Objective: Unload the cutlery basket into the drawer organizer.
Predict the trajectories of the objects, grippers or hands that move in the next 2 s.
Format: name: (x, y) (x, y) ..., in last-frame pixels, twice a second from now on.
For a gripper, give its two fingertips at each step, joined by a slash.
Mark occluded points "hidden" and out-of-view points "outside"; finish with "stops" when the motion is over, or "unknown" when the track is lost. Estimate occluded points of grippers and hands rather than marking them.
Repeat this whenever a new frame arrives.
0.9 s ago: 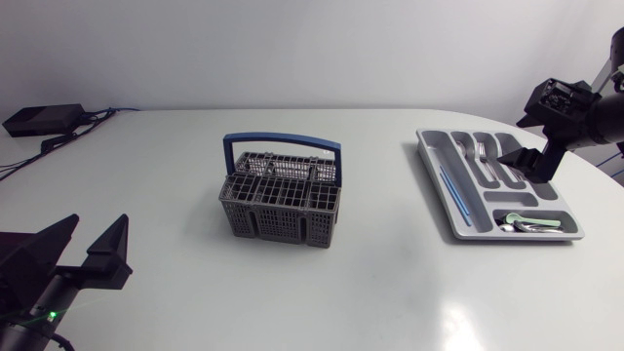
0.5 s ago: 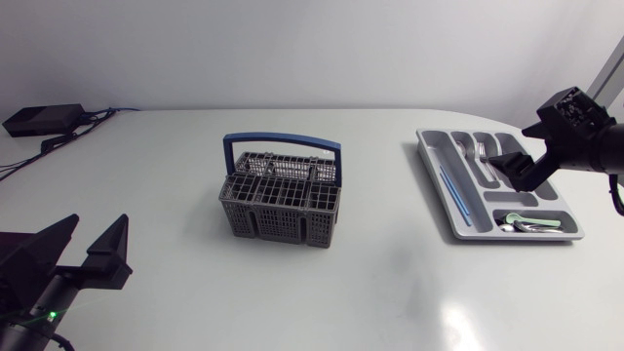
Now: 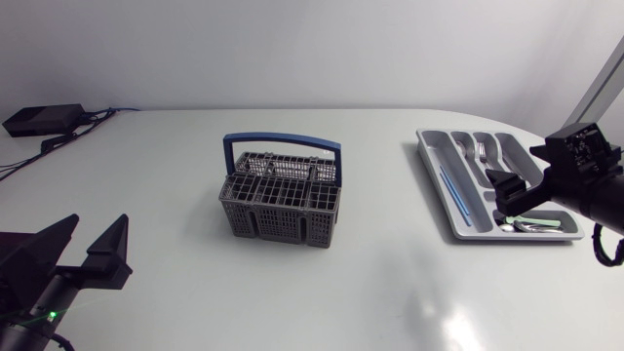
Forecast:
robot's right gripper: (482, 174)/(529, 152) (503, 177)/(562, 164) (507, 189)/(570, 181) (497, 208)/(556, 205) unknown

